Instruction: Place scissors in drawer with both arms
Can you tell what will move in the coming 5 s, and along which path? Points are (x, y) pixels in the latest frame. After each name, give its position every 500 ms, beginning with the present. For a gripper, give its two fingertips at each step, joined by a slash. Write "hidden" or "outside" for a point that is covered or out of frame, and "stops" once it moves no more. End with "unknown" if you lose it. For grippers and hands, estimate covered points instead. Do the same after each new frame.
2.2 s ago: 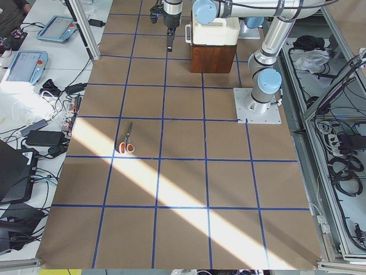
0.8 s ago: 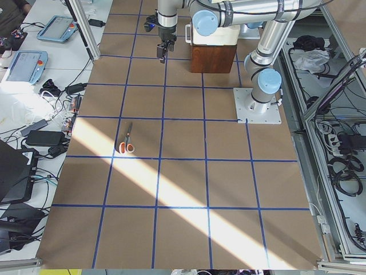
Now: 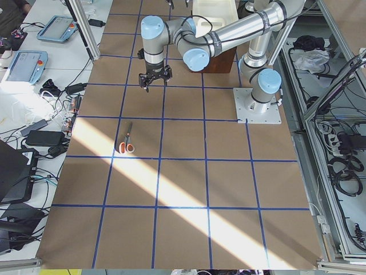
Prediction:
orange-handled scissors: (128, 140) (128, 140) (128, 140) (128, 140) (128, 140) (128, 140) (128, 140) (127, 140) (127, 139) (126, 138) (127, 131)
wooden drawer with white handle: (205, 37) (205, 37) (205, 37) (205, 37) (205, 37) (205, 37) (205, 37) (204, 37) (202, 37) (200, 37) (198, 37)
robot's left gripper: (149, 91)/(165, 85) (139, 111)/(157, 109) (127, 120)/(144, 122) (122, 129)/(138, 131) (122, 133)/(138, 135) (122, 136)/(138, 138) (124, 137)/(138, 139) (125, 139)/(135, 141) (127, 140)/(132, 141) (126, 136)/(131, 137) (128, 126)/(133, 127)
robot's right gripper: (187, 9)/(174, 11) (185, 16)/(172, 21) (183, 26)/(171, 31) (183, 28)/(172, 35) (185, 31)/(174, 38) (188, 33)/(178, 41) (189, 35)/(179, 41) (190, 36)/(182, 42) (188, 36)/(180, 42) (183, 36)/(175, 40) (179, 36)/(171, 40)

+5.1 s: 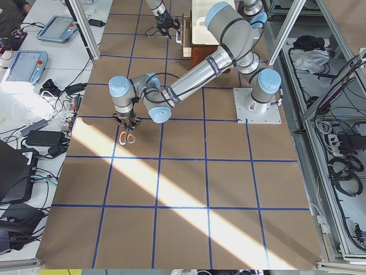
orange-handled scissors: (128, 131) (130, 118) (133, 106) (137, 91) (141, 76) (145, 63) (150, 55) (156, 47) (161, 40) (167, 32) (171, 34)
wooden drawer with white handle: (197, 37) (193, 37) (188, 37) (184, 37) (180, 38) (177, 38) stops
robot's left gripper: (128, 124)/(134, 125) (131, 111)/(136, 112) (134, 97)/(140, 98) (138, 82)/(144, 83) (141, 71)/(146, 72) (144, 64)/(149, 64) (148, 55)/(154, 55) (152, 49)/(158, 49) (157, 42)/(163, 42) (165, 35)/(170, 35) (172, 36)/(176, 36)
robot's right gripper: (178, 36)/(170, 40) (173, 36)/(165, 40) (169, 37)/(162, 40) (166, 38)/(158, 40) (163, 39)/(155, 40) (160, 38)/(153, 40) (159, 38)/(151, 39) (159, 31)/(146, 33) (158, 19)/(144, 20) outside outside

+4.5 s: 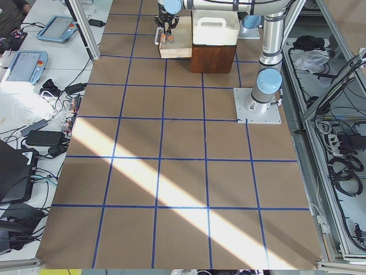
orange-handled scissors: (167, 32) (171, 34) (175, 36) (178, 38) (177, 42) stops
robot's left gripper: (166, 35)/(171, 35) (172, 36)/(177, 36) (174, 36)/(179, 36) (176, 39)/(181, 39) (175, 39)/(180, 40) (168, 32)/(182, 32) (165, 24)/(178, 20) (162, 32)/(170, 23) (163, 42)/(164, 31) (162, 49)/(163, 36) (166, 50)/(165, 37)

